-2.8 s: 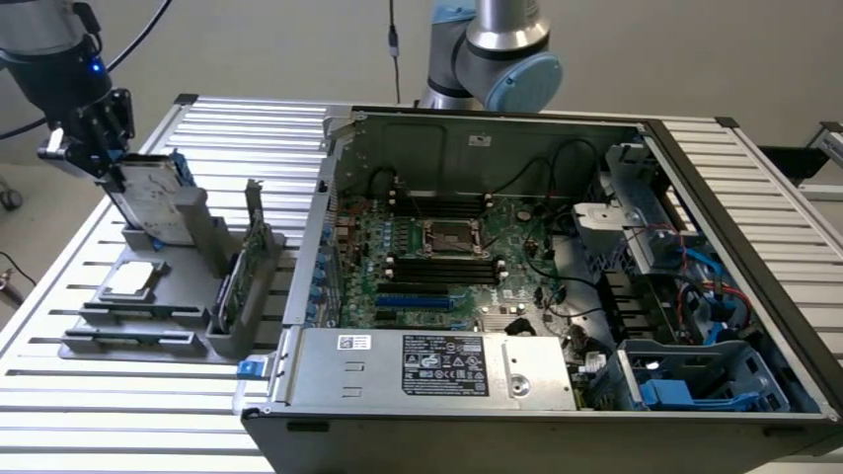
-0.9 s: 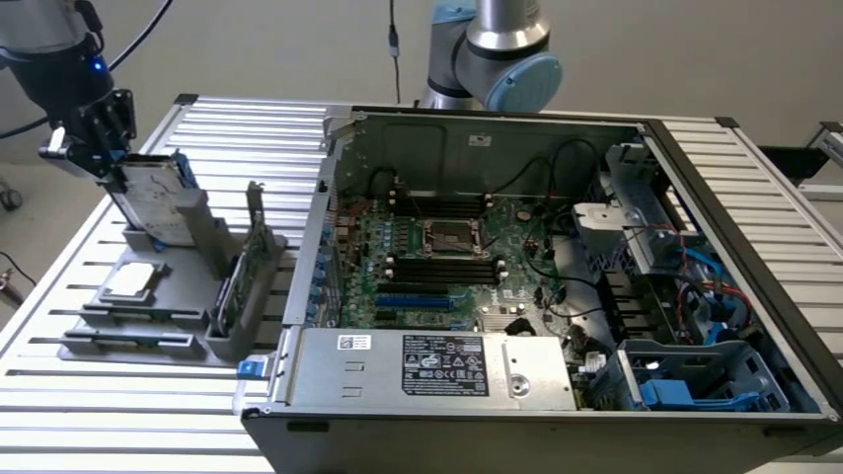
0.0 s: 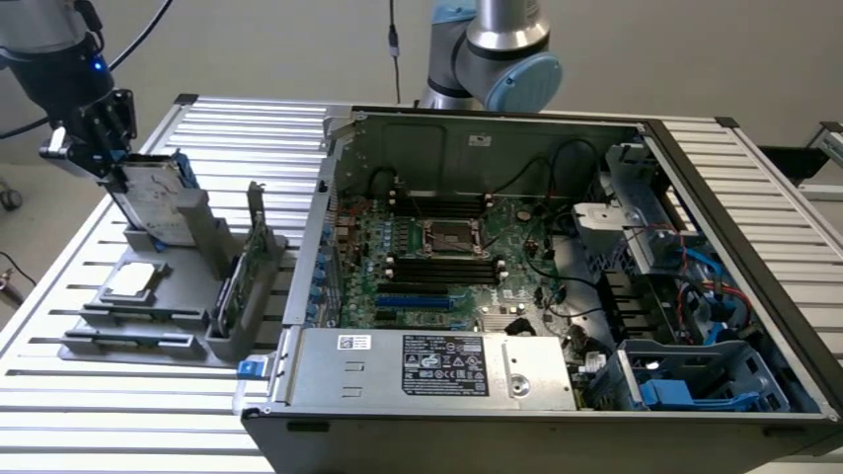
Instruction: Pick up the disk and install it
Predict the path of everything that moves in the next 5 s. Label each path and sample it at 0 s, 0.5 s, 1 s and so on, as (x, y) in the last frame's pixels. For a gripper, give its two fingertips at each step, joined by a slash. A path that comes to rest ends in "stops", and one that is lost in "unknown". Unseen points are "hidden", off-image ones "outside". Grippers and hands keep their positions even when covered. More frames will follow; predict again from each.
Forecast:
hard disk in blue caddy: (159, 203) (159, 201) (157, 197) (154, 190) (151, 182) (148, 172) (147, 158) (145, 144) (143, 130) (145, 115) (153, 100)
gripper: (132, 182)/(123, 194) (131, 181)/(123, 193) (129, 177)/(121, 189) (126, 171)/(117, 183) (122, 163)/(113, 175) (116, 152)/(107, 164) (110, 139)/(100, 151) (104, 124)/(94, 137) (106, 109)/(95, 122) (111, 93)/(100, 105) (119, 77)/(107, 90)

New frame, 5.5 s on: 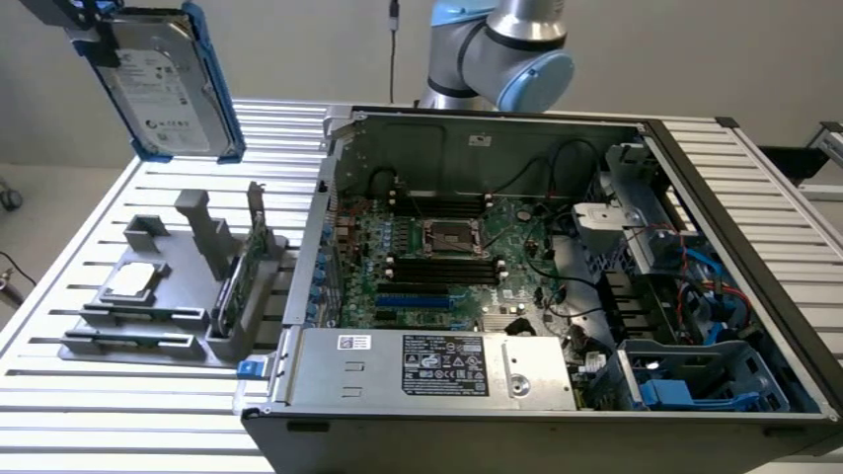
hard disk in blue caddy: (161, 84) (177, 75) (194, 74) (213, 74) (234, 76) (256, 80) (279, 84) (302, 90) (325, 96) (349, 102) (373, 108)
gripper: (127, 62)/(116, 74) (139, 52)/(127, 65) (156, 50)/(145, 62) (176, 49)/(165, 62) (198, 51)/(188, 64) (220, 54)/(210, 67) (240, 58)/(232, 72) (270, 65)/(263, 80) (291, 71)/(285, 86) (312, 76)/(307, 92) (334, 82)/(330, 98)

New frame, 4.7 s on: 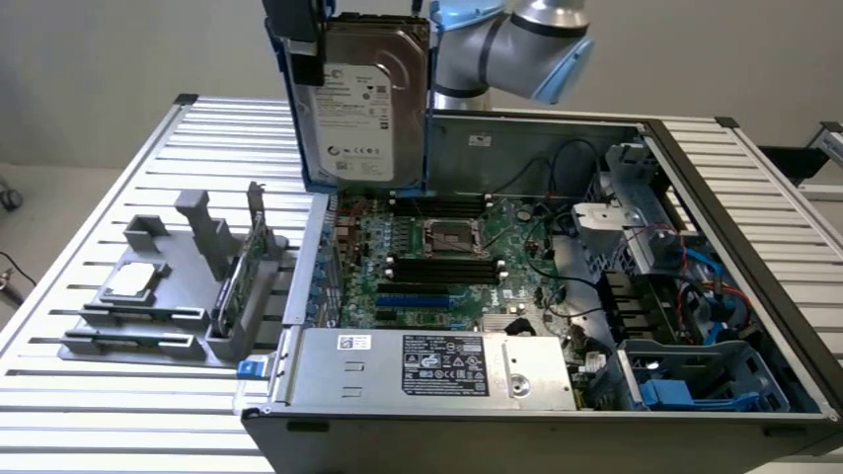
hard disk in blue caddy: (358, 104) (383, 111) (408, 118) (433, 125) (460, 132) (486, 138) (512, 145) (538, 153) (564, 162) (589, 171) (615, 183)
gripper: (321, 79)/(316, 95) (343, 84)/(339, 101) (367, 90)/(364, 107) (391, 96)/(389, 114) (416, 103)/(415, 121) (441, 109)/(442, 128) (465, 117)/(467, 136) (488, 124)/(491, 145) (512, 133)/(517, 154) (537, 142)/(543, 164) (559, 153)/(566, 177)

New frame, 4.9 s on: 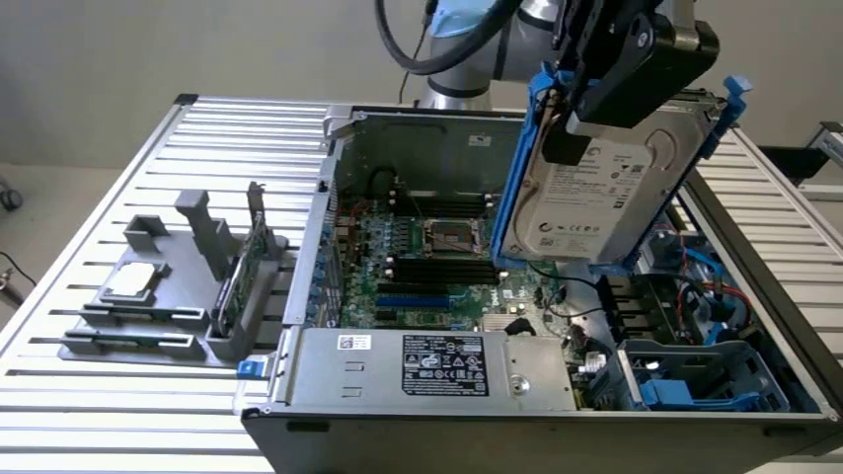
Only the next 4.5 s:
hard disk in blue caddy: (610, 180) (635, 193) (661, 206) (685, 223) (706, 242) (727, 263) (752, 276) (773, 283) (770, 291) (768, 296)
gripper: (554, 151)/(561, 174) (576, 164)/(585, 189) (600, 180)/(610, 206) (624, 198)/(636, 226) (649, 220)/(662, 250) (677, 242)/(692, 274) (708, 252)/(725, 284) (737, 259)/(755, 290) (737, 268)/(755, 299) (734, 273)/(751, 304)

